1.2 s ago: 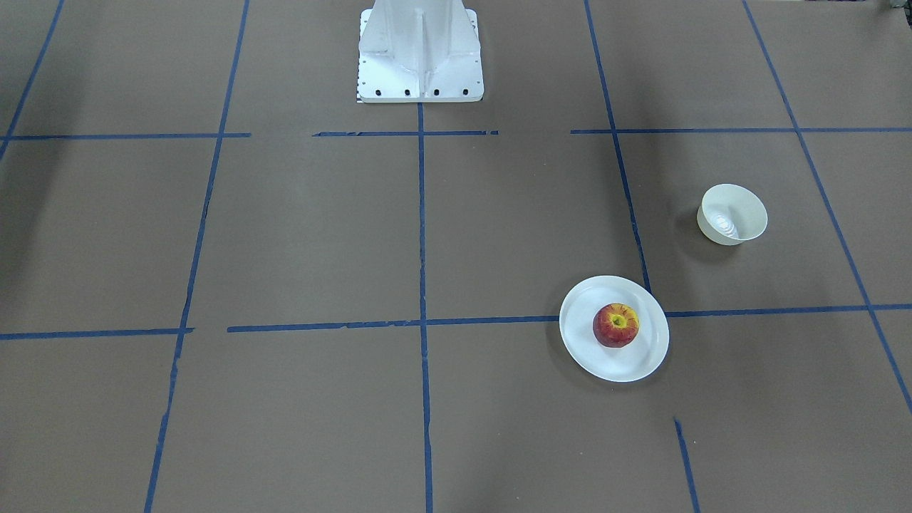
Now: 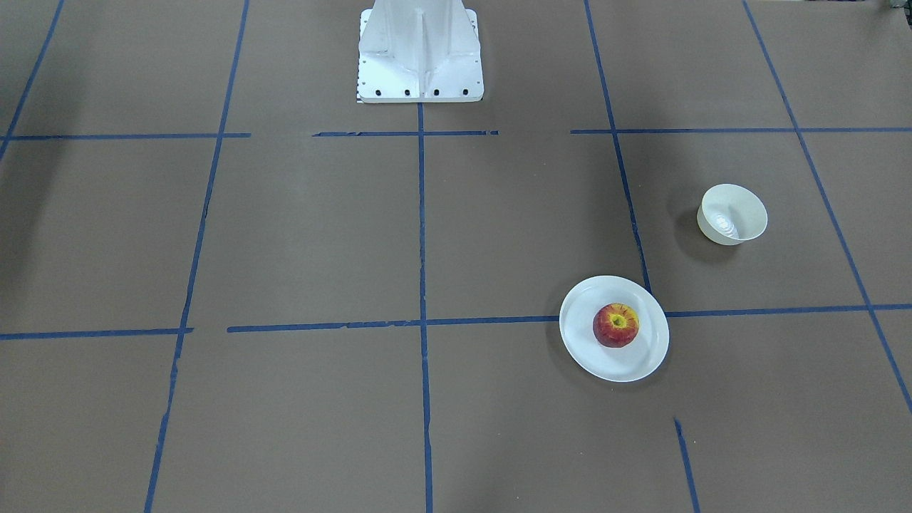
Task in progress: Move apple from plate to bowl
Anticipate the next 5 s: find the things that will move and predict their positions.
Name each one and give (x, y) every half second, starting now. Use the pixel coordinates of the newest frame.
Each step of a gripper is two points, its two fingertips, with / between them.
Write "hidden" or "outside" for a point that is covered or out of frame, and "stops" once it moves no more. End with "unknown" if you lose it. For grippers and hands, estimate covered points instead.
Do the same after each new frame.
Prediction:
red apple: (616, 325) (616, 325) (616, 325) (616, 325) (616, 325) (616, 325) (616, 326) (623, 329) (687, 303) (720, 273) (743, 243)
robot's left gripper: outside outside/(890, 252) (761, 300)/(700, 302) (675, 320)/(621, 326) (649, 326)/(598, 333) (640, 328)/(590, 334) (630, 325)/(581, 331) (631, 329)/(594, 335) (691, 307)/(651, 310) (784, 241)/(739, 240) (805, 212)/(766, 212)

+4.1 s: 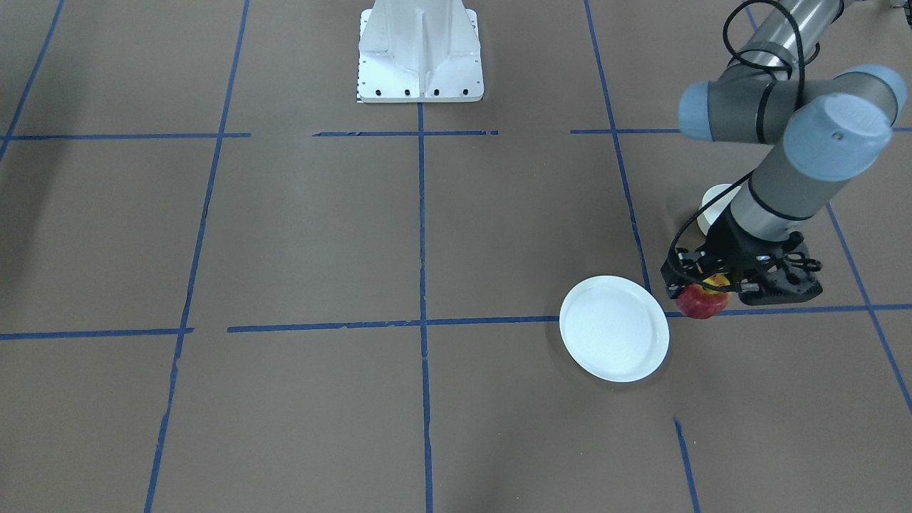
red apple: (703, 296) (725, 266) (748, 236) (761, 212) (744, 207) (741, 204) (735, 204) stops
robot's left gripper: (711, 295)/(669, 298) (796, 229)/(752, 227) (799, 212)/(761, 212) (761, 219)/(727, 220) (748, 212)/(715, 213) (747, 207)/(714, 206) (747, 207)/(710, 206) (760, 207)/(715, 205) (852, 211)/(799, 204) outside outside

